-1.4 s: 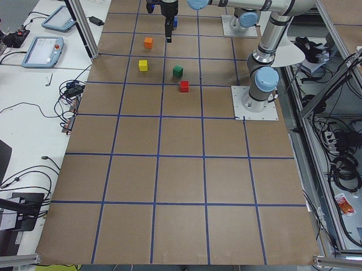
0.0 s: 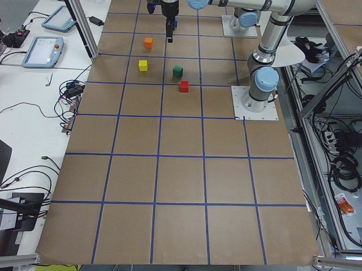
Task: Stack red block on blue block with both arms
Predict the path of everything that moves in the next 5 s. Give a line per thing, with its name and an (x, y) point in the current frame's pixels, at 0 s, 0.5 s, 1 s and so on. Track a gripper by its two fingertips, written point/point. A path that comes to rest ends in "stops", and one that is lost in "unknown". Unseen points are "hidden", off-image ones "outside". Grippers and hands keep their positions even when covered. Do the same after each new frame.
red block: (184, 87) (184, 87) (184, 87) (184, 87) (184, 87) (183, 83) (180, 76) (177, 63) (173, 49) (168, 51) (164, 53)
robot's left gripper: (170, 43)/(173, 32) (174, 52)/(176, 41) (178, 75)/(179, 64) (184, 90)/(185, 79) (185, 92)/(185, 81) (183, 90)/(183, 83) (179, 82)/(179, 76) (175, 62)/(176, 56) (172, 53)/(172, 47) (167, 54)/(167, 48) (163, 56)/(164, 50)

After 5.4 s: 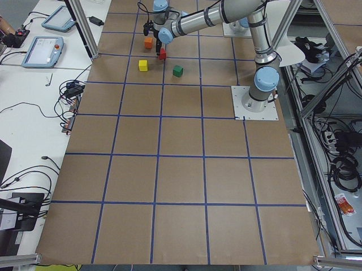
red block: (162, 54) (162, 54) (162, 54) (162, 54) (162, 54) (162, 54) (162, 54) (162, 54) (161, 53) (160, 35) (163, 12)
robot's left gripper: (159, 56)/(161, 47) (158, 49)/(160, 39) (160, 44)/(164, 33) (166, 41)/(171, 30) (168, 45)/(172, 33) (170, 44)/(173, 33) stops
robot's right gripper: outside (173, 1)/outside (166, 12)/(166, 4) (163, 31)/(162, 23) (166, 44)/(163, 36) (166, 52)/(162, 45) (166, 56)/(162, 49) (166, 57)/(162, 50) (165, 55)/(163, 51) (163, 39)/(162, 34) (164, 12)/(165, 8)

